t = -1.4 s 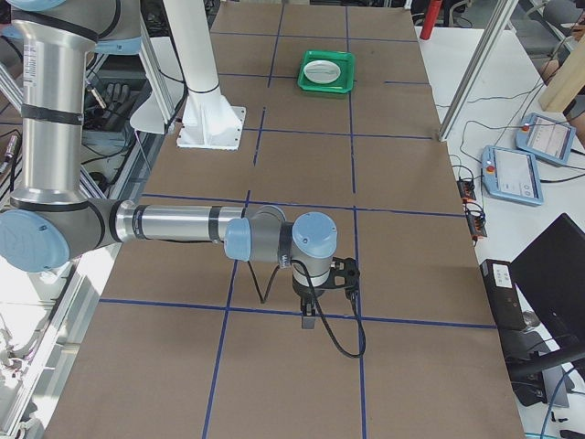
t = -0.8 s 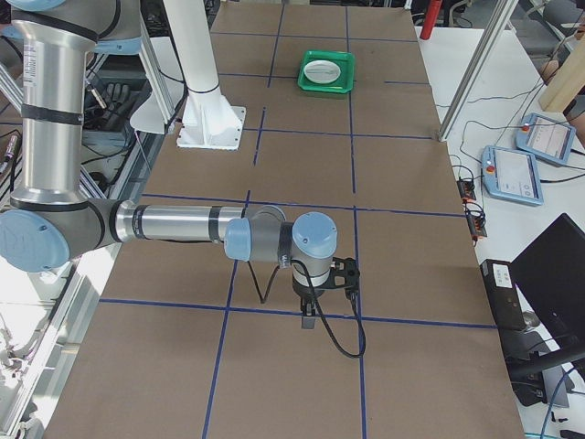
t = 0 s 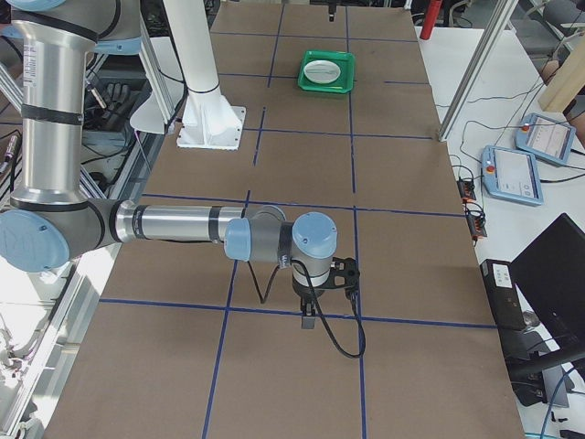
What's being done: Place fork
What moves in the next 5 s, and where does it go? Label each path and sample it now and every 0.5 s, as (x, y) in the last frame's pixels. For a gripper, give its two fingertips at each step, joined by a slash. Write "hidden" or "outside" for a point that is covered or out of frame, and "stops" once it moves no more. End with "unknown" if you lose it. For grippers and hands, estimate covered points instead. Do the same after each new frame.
pale plastic fork: (321, 72) (321, 72) (321, 72) (321, 72) (321, 72) (321, 72) (321, 71) (321, 69) (323, 62) (324, 54) (328, 48)
right gripper: (331, 22)/(331, 19) (329, 38)/(329, 35) (327, 55)/(327, 52) (326, 71)/(326, 68) (323, 75)/(324, 71) (322, 75)/(322, 71) (322, 72)/(322, 70) (322, 70)/(322, 68) (323, 63)/(323, 61) (324, 56)/(324, 54) (328, 49)/(328, 47)

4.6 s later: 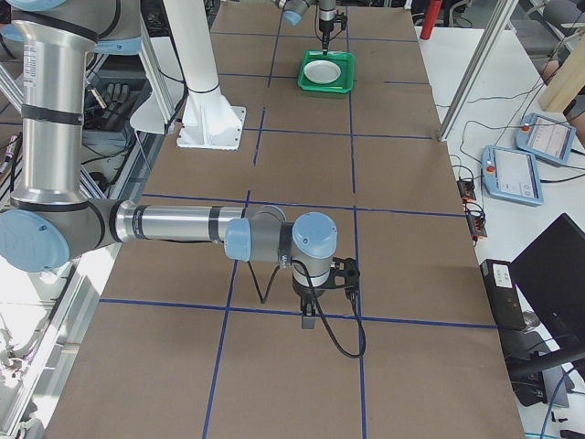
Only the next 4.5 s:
pale plastic fork: (324, 53) (329, 46) (333, 40) (335, 37) hidden hidden hidden hidden hidden hidden
right gripper: (324, 55)/(324, 53) (329, 48)/(329, 46) (333, 41)/(333, 39) (335, 37)/(335, 36) outside outside outside outside outside outside

